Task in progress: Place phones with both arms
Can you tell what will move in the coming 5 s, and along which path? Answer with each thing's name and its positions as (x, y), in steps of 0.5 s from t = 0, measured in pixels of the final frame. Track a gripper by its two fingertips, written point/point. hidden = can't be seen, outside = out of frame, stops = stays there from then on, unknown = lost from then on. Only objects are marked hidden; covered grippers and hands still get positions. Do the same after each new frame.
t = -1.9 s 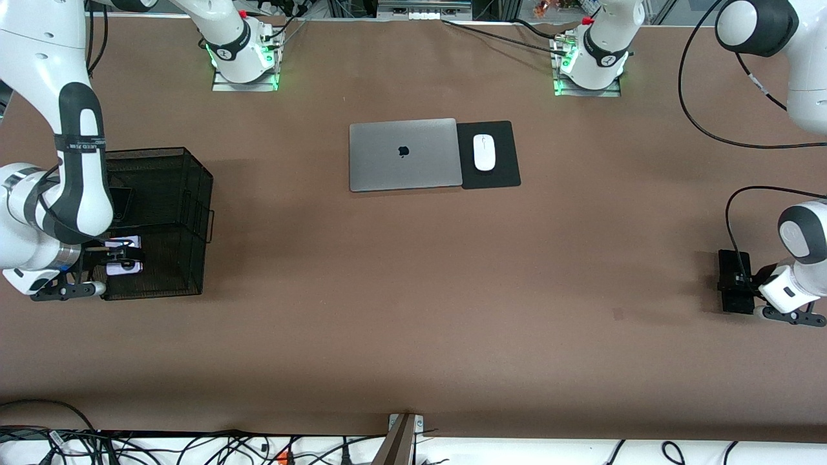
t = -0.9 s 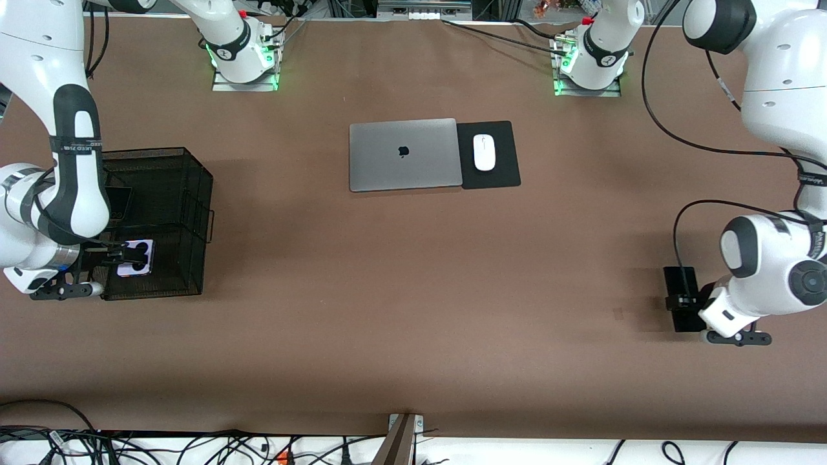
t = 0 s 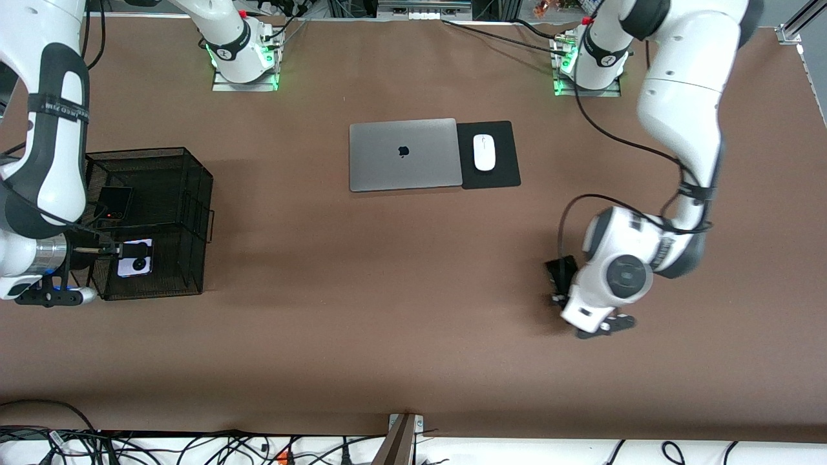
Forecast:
black smartphone: (566, 285) (513, 270) (471, 260) (434, 259) (412, 269) (401, 264) (392, 256) stops
robot's left gripper: (554, 299)/(582, 292) (486, 275)/(511, 263) (473, 277)/(493, 257) (420, 266)/(440, 246) (418, 291)/(433, 269) (395, 273)/(410, 251) (388, 272)/(407, 246) (410, 282)/(434, 259) (459, 282)/(491, 267) (513, 286)/(549, 278) (583, 294)/(623, 294)
robot's right gripper: (112, 250)/(149, 251) (140, 241)/(177, 247) (141, 241)/(179, 247) (139, 239)/(177, 245) (139, 239)/(177, 245) (139, 239)/(177, 245) (147, 239)/(186, 244) (169, 239)/(208, 241) (247, 246)/(287, 234) (343, 258)/(376, 238) (371, 268)/(398, 245)

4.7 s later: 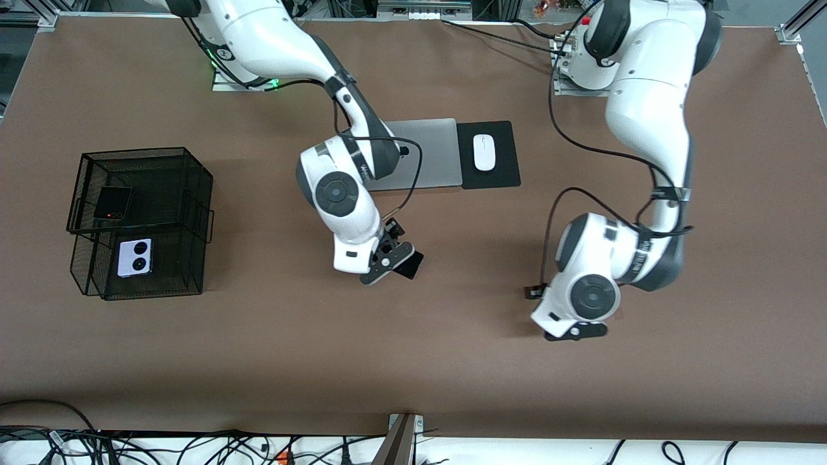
black smartphone: (390, 254) (390, 254) (390, 254) (390, 254) (390, 254) (390, 254) (390, 254) (389, 257) (356, 255) (237, 251) (132, 240)
robot's left gripper: (535, 289)/(572, 285) (614, 296)/(655, 296) (651, 275)/(699, 278) (687, 218)/(743, 225) (698, 190)/(757, 197) (681, 174)/(738, 179) (683, 161)/(740, 168) (679, 163)/(735, 168) (673, 162)/(727, 166) (672, 154)/(726, 158) (675, 154)/(729, 157)
robot's right gripper: (361, 266)/(391, 244) (376, 269)/(401, 246) (379, 266)/(402, 242) (378, 266)/(401, 243) (378, 267)/(400, 243) (379, 268)/(401, 244) (379, 270)/(401, 246) (384, 268)/(402, 248) (351, 261)/(376, 244) (204, 248)/(245, 243) (103, 233)/(144, 237)

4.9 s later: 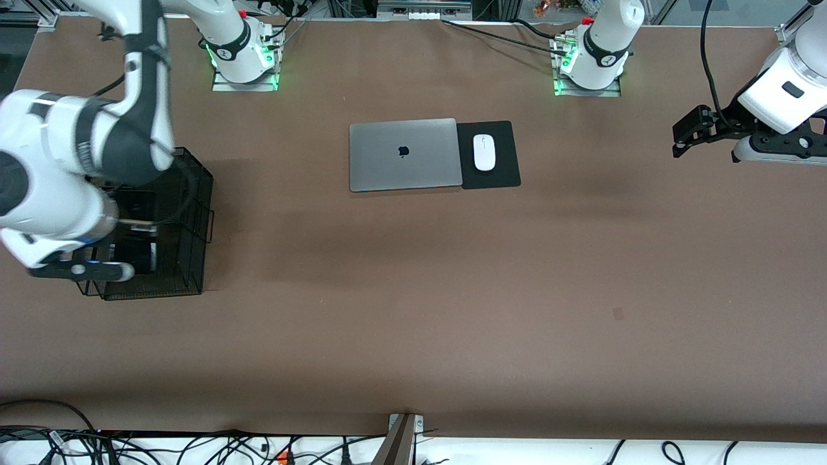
black smartphone: (134, 243) (120, 225) (129, 208) (143, 198) (145, 195) (148, 193) (151, 190) stops
robot's right gripper: (116, 234)/(157, 238) (88, 225)/(125, 229) (116, 204)/(147, 208) (131, 196)/(161, 199) (130, 199)/(160, 203) (133, 199)/(162, 203) (136, 196)/(165, 200) (140, 191)/(169, 194) (139, 189)/(168, 193) (138, 190)/(168, 193) (130, 193)/(166, 196)

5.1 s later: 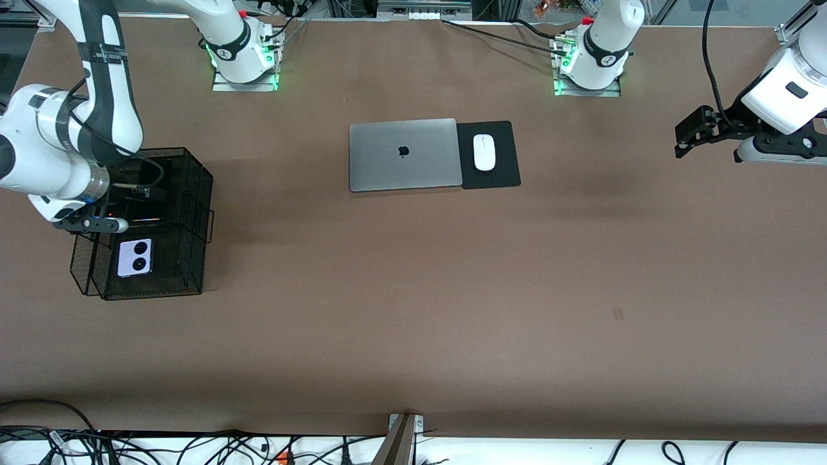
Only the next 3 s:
robot's right gripper: (126, 197)/(163, 199) (91, 199)/(134, 201) (70, 188)/(116, 189) (77, 194)/(119, 198) (68, 190)/(112, 195) (72, 186)/(118, 190) (72, 195)/(118, 200)

